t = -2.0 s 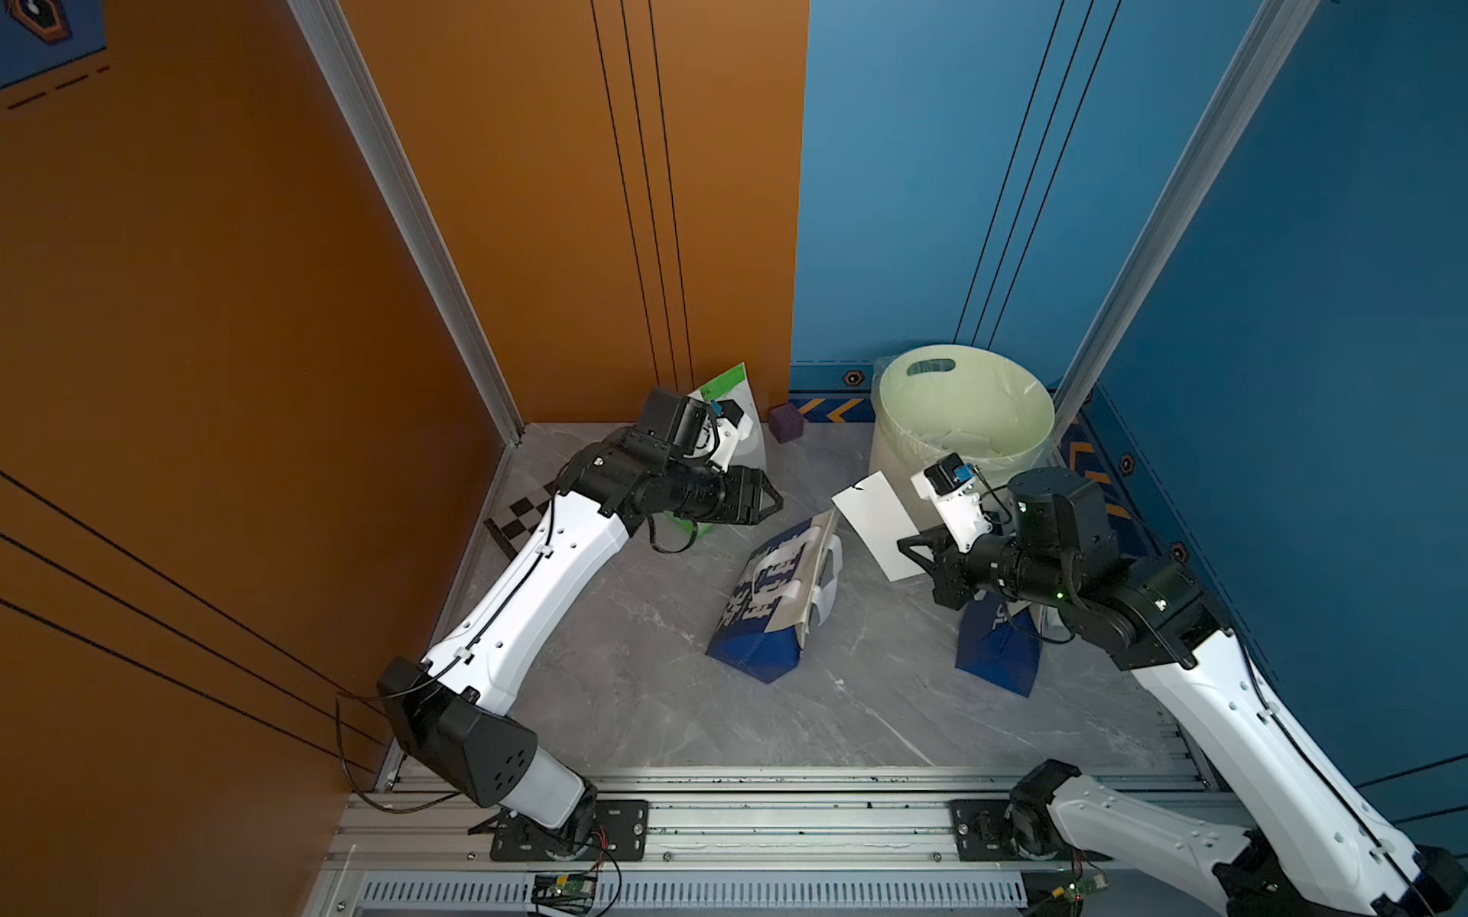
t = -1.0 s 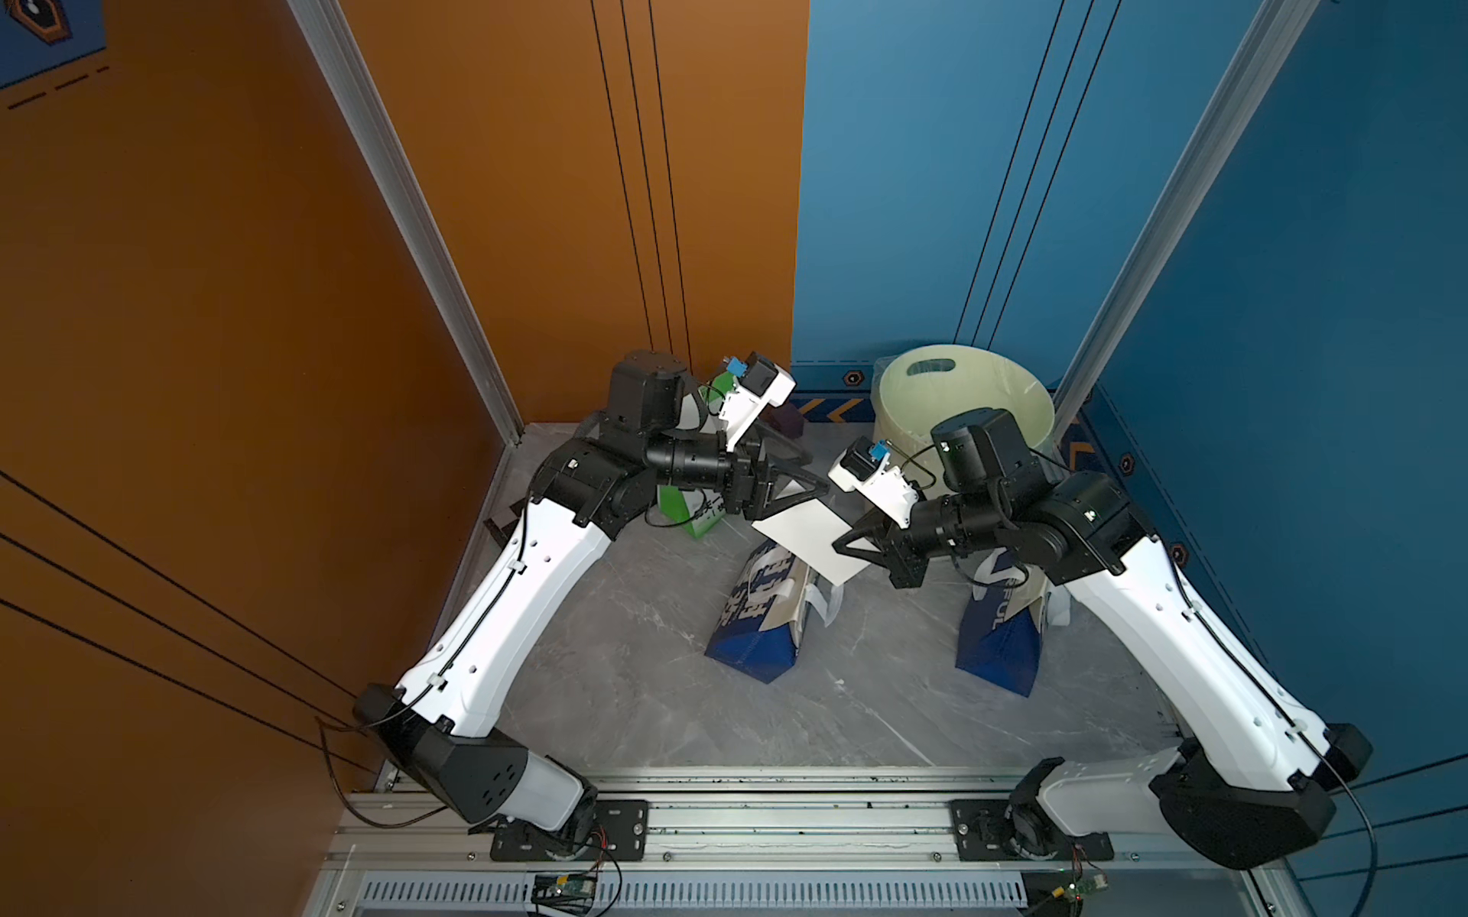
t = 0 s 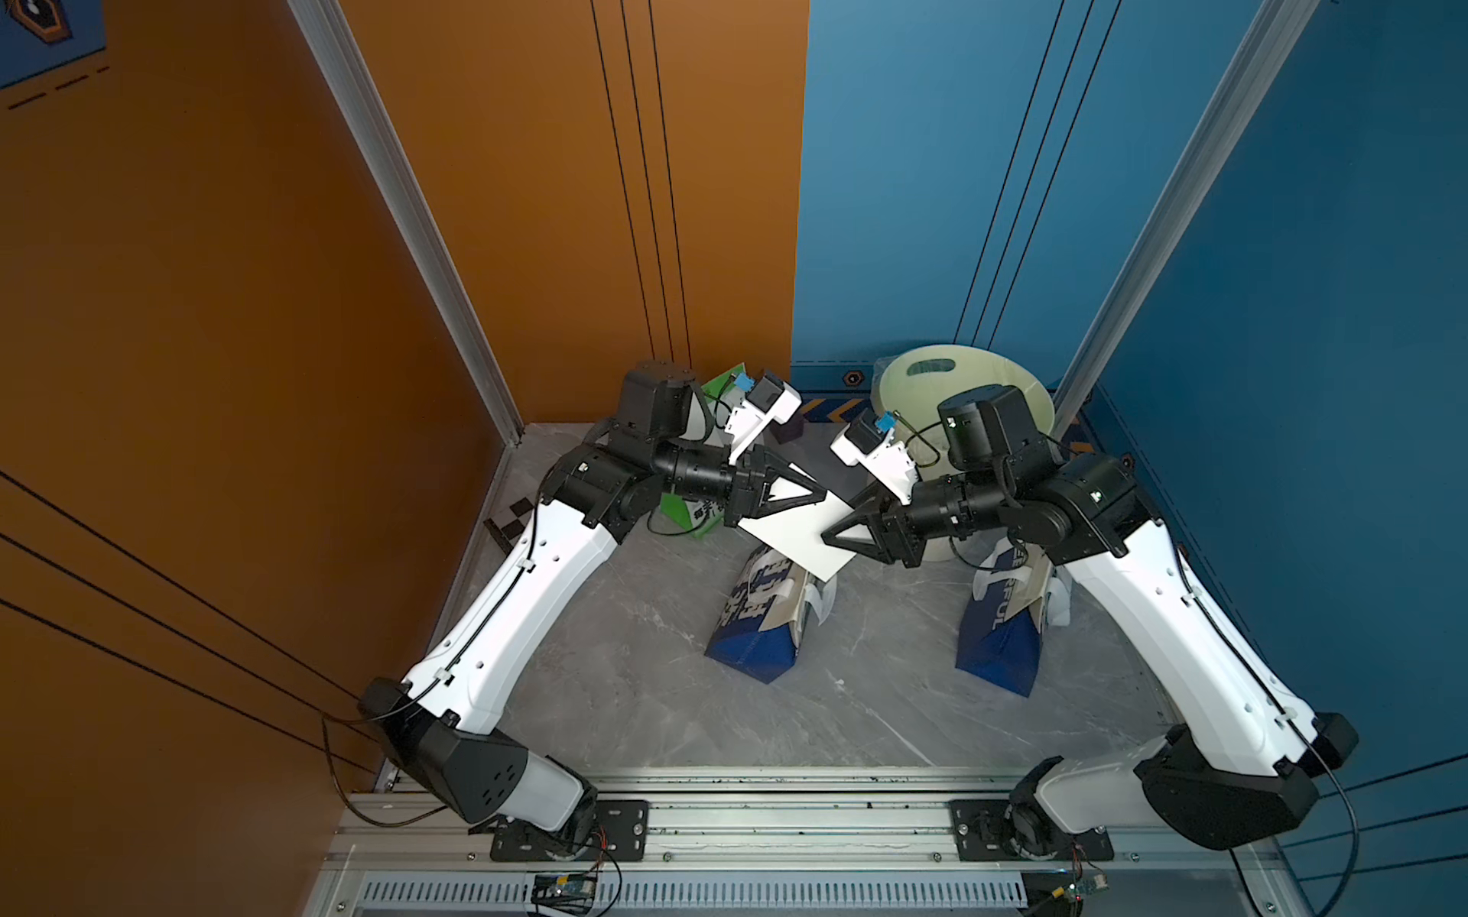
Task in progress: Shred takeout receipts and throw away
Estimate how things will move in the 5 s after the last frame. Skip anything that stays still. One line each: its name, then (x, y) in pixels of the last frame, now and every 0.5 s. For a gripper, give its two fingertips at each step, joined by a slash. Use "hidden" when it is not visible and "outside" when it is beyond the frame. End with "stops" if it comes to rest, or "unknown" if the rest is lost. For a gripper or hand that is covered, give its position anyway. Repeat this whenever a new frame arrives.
white paper receipt: (803, 525) (810, 516) (814, 502) (811, 498) (802, 507) (769, 489) (761, 463) (773, 448) (786, 429) (802, 403) (806, 392)
robot's left gripper: (824, 494)/(824, 495) (815, 481)/(816, 482) (817, 464)/(818, 465) (817, 464)/(817, 464) (803, 468)/(803, 468) (779, 463)/(779, 463) (769, 433)/(769, 433) (786, 416)/(786, 416) (791, 403)/(791, 403) (809, 367)/(810, 367) (815, 362)/(816, 362)
robot's right gripper: (825, 538)/(834, 521) (839, 515)/(849, 504) (835, 488)/(841, 483) (835, 479)/(836, 478) (821, 487)/(822, 485) (797, 536)/(797, 535) (908, 418)/(909, 418) (981, 361)/(982, 361) (951, 367)/(990, 374) (824, 428)/(848, 432) (802, 424)/(812, 429)

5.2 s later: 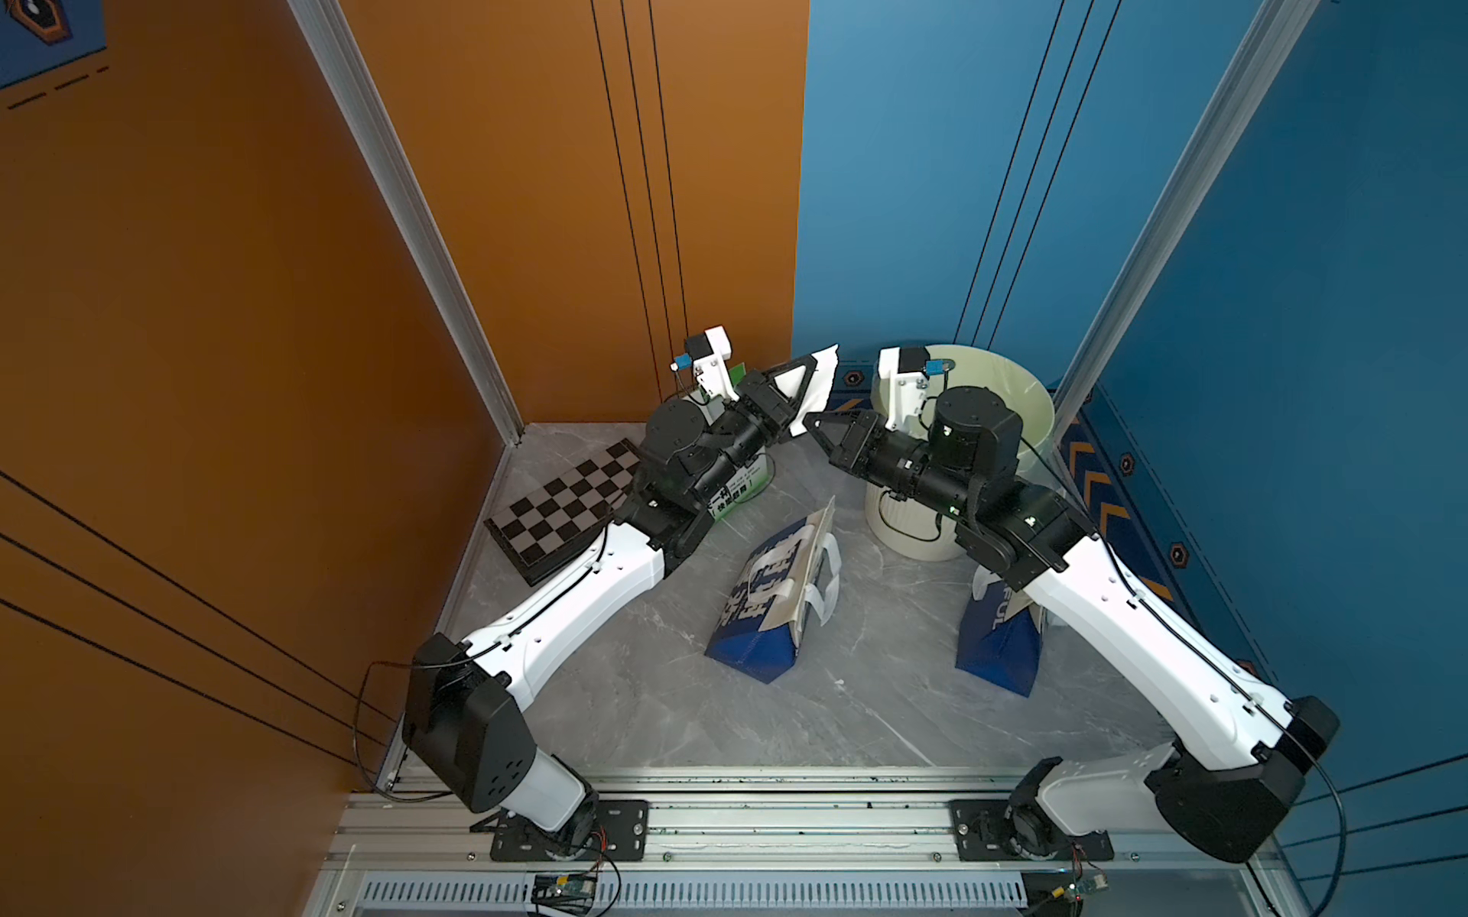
white paper receipt: (805, 390) (830, 386) (813, 443) (794, 487) (794, 509) (799, 499) (804, 493) (786, 476) (771, 457) (780, 442) (791, 427)
robot's left gripper: (814, 360)/(815, 360) (775, 368)/(790, 355) (762, 415)/(783, 432) (803, 465)/(811, 479) (817, 486)/(817, 487) (820, 469)/(820, 469) (825, 470)/(826, 470) (796, 446)/(796, 446) (793, 424)/(793, 424) (803, 412)/(804, 412) (815, 396)/(815, 396)
robot's right gripper: (806, 419)/(807, 419) (826, 421)/(827, 421) (838, 475)/(838, 475) (821, 514)/(822, 514) (824, 532)/(839, 507) (816, 512)/(825, 493) (814, 488)/(815, 487) (792, 534)/(793, 533) (926, 402)/(927, 402) (936, 378)/(962, 380) (837, 442)/(861, 438)

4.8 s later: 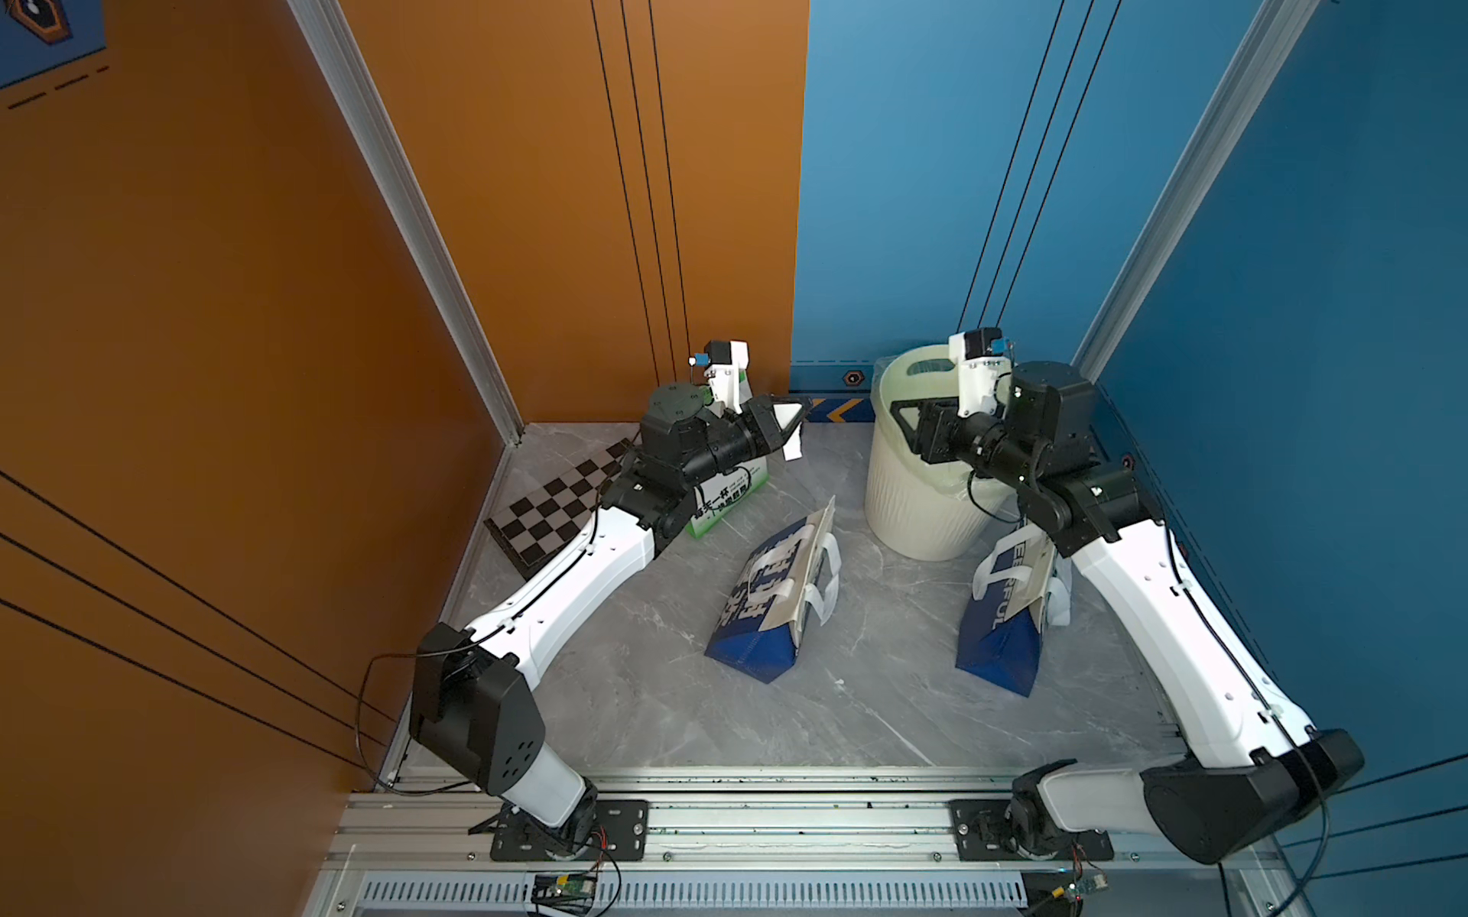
white paper receipt: (789, 431) (794, 420) (806, 417) (888, 401) hidden hidden hidden hidden hidden hidden hidden
white paper receipt: hidden hidden hidden hidden (690, 436) (690, 436) (690, 436) (690, 436) (690, 431) (697, 427) (691, 396)
green and white takeout bag: (711, 454) (711, 454) (711, 454) (711, 454) (711, 454) (711, 454) (711, 454) (711, 453) (711, 450) (713, 445) (707, 410)
robot's left gripper: (810, 401)/(810, 401) (818, 392)/(818, 391) (824, 393)/(825, 393) (761, 406)/(777, 400) (664, 428)/(689, 423) (564, 464)/(593, 453) (603, 495)/(627, 497) (640, 453)/(658, 464) (661, 439)/(673, 448) (678, 428)/(678, 429) (675, 403)/(676, 403)
robot's right gripper: (893, 407)/(919, 405) (797, 454)/(813, 452) (800, 446)/(801, 446) (878, 432)/(878, 432) (940, 410)/(943, 411) (937, 406)/(952, 408) (892, 426)/(913, 422) (878, 471)/(897, 464) (886, 475)/(904, 468) (875, 479)/(892, 473) (774, 466)/(793, 463)

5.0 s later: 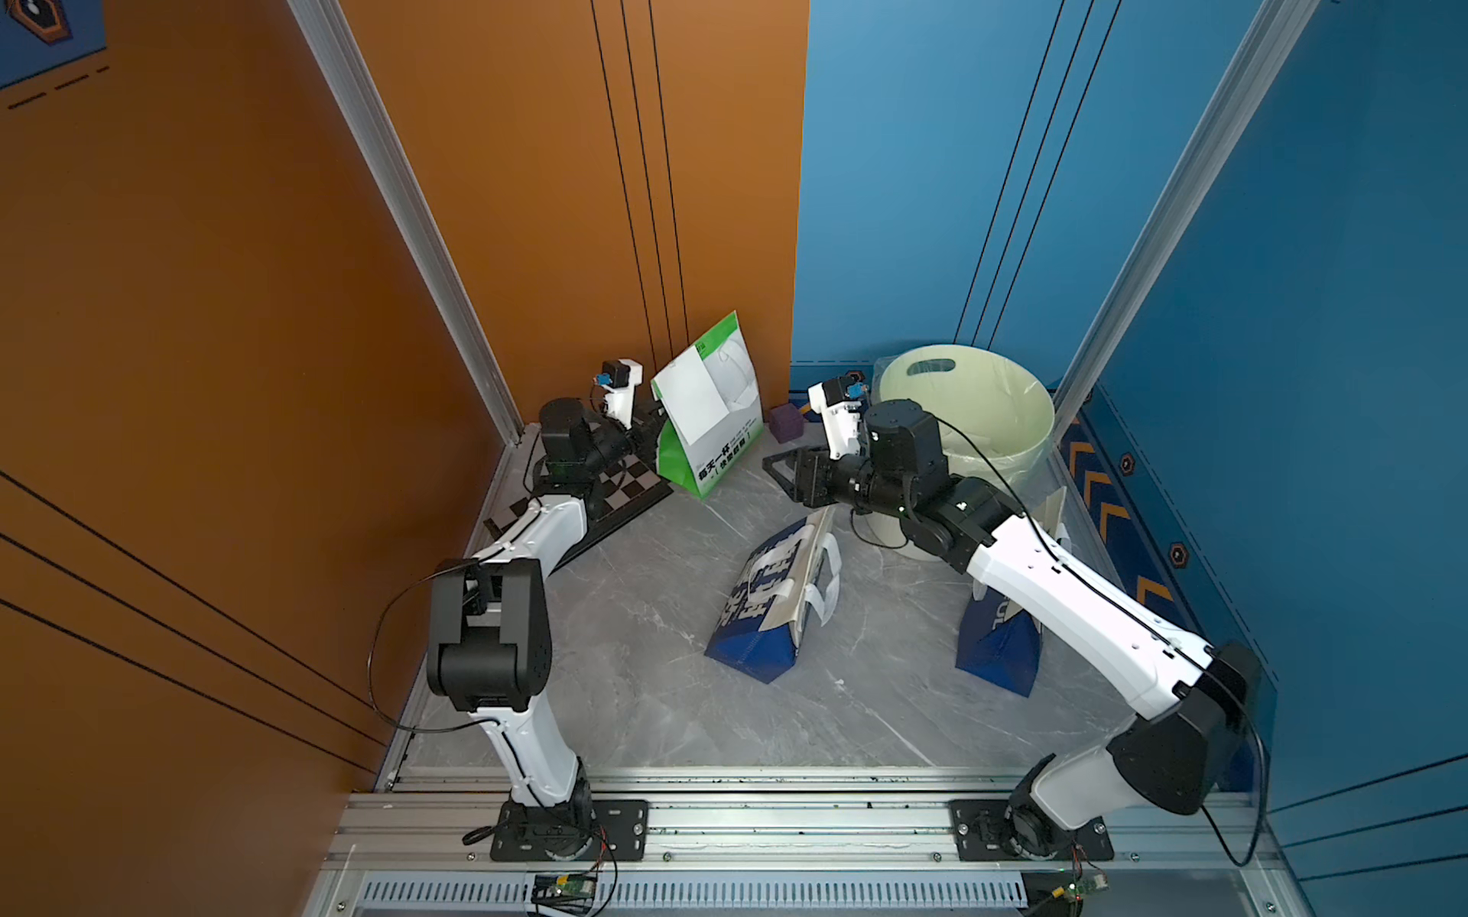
white paper receipt: (690, 394) (688, 364) (688, 358) (695, 356) (701, 366) (710, 363) (740, 360) (771, 373) (803, 384) (835, 398) (834, 435)
green and white takeout bag: (707, 408) (711, 376) (711, 370) (712, 370) (712, 397) (710, 445) (716, 456) stops
robot's left gripper: (674, 399)/(675, 400) (673, 372)/(673, 372) (676, 369)/(677, 369) (681, 370)/(681, 370) (678, 391)/(679, 391) (685, 431)/(685, 431) (690, 449)/(692, 450) (656, 476)/(679, 482) (604, 512)/(635, 516) (570, 512)/(607, 517) (625, 445)/(659, 456)
robot's right gripper: (766, 461)/(787, 459) (705, 412)/(731, 423) (694, 374)/(714, 390) (694, 373)/(709, 388) (703, 394)/(704, 394) (706, 386)/(706, 387) (747, 388)/(747, 388) (774, 399)/(775, 399) (805, 407)/(806, 407) (840, 421)/(841, 421) (850, 462)/(851, 461)

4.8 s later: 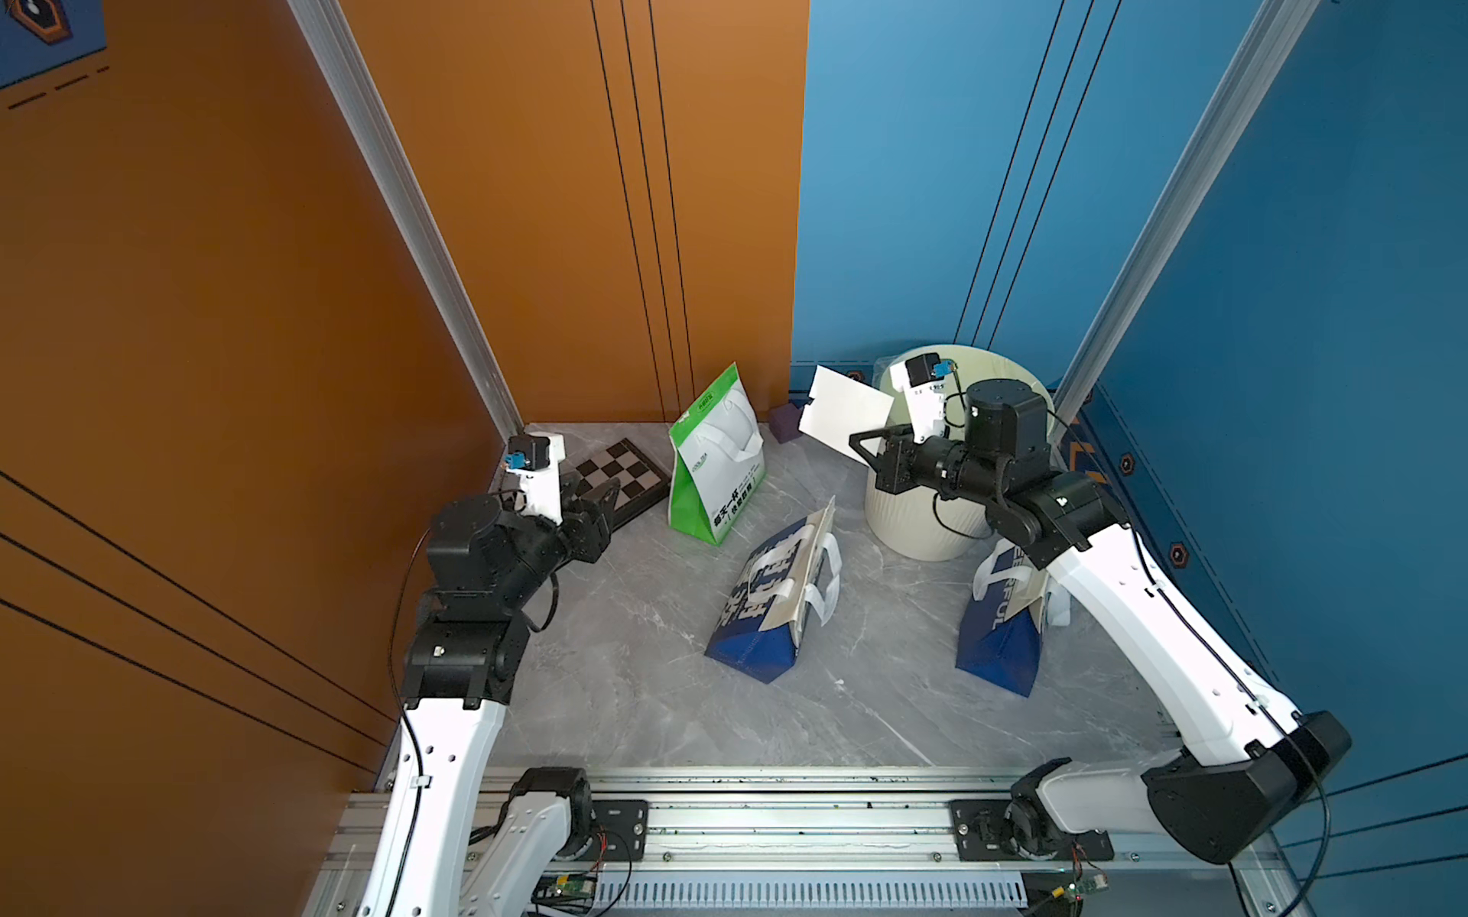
white paper receipt: (846, 415) (820, 459) (796, 486) (787, 489) (788, 493) (791, 504) (790, 508) (785, 500) (803, 475) (854, 441) (939, 422)
robot's left gripper: (580, 476)/(618, 483) (678, 422)/(701, 436) (746, 427)/(758, 442) (774, 446)/(775, 451) (778, 453)/(778, 454) (785, 479)/(785, 480) (785, 482)/(785, 482) (781, 454)/(781, 454) (756, 426)/(756, 426) (747, 413)/(747, 413) (888, 358)/(889, 358)
robot's right gripper: (852, 440)/(852, 440) (840, 485)/(840, 484) (815, 513)/(815, 512) (807, 509)/(807, 509) (808, 504)/(814, 491) (812, 495)/(825, 476) (808, 479)/(808, 479) (793, 474)/(794, 473) (800, 520)/(800, 519) (874, 414)/(874, 414) (995, 397)/(996, 397)

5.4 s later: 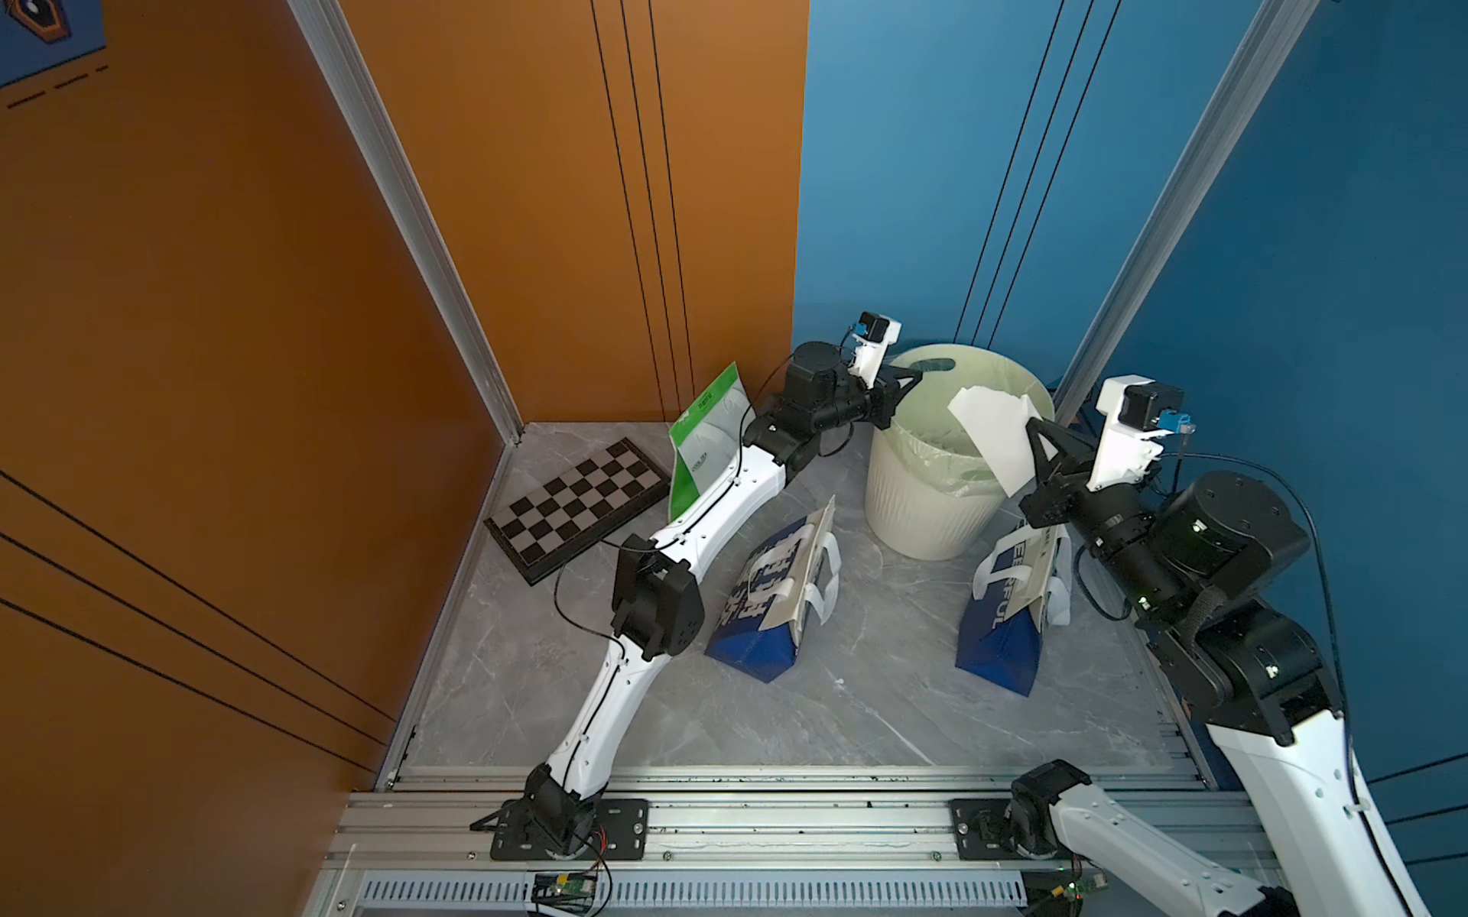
white paper receipt: (995, 436) (993, 444) (993, 449) (993, 449) (993, 449) (992, 447) (962, 452) (876, 470) (812, 487) (789, 505) (787, 495)
robot's left gripper: (923, 374)/(923, 375) (925, 374)/(944, 389) (912, 373)/(934, 391) (904, 398)/(928, 421) (898, 405)/(922, 431) (920, 394)/(945, 423) (862, 353)/(888, 383) (740, 401)/(770, 431) (732, 425)/(753, 458) (765, 454)/(773, 477) (772, 476)/(775, 487)
robot's right gripper: (1029, 422)/(1031, 422) (1028, 433)/(1029, 432) (1025, 434)/(1026, 434) (1025, 434)/(1026, 434) (1024, 435)/(1025, 435) (1039, 423)/(1041, 423) (996, 428)/(997, 428) (890, 446)/(890, 446) (821, 470)/(822, 469) (806, 482)/(806, 481) (807, 469)/(807, 468)

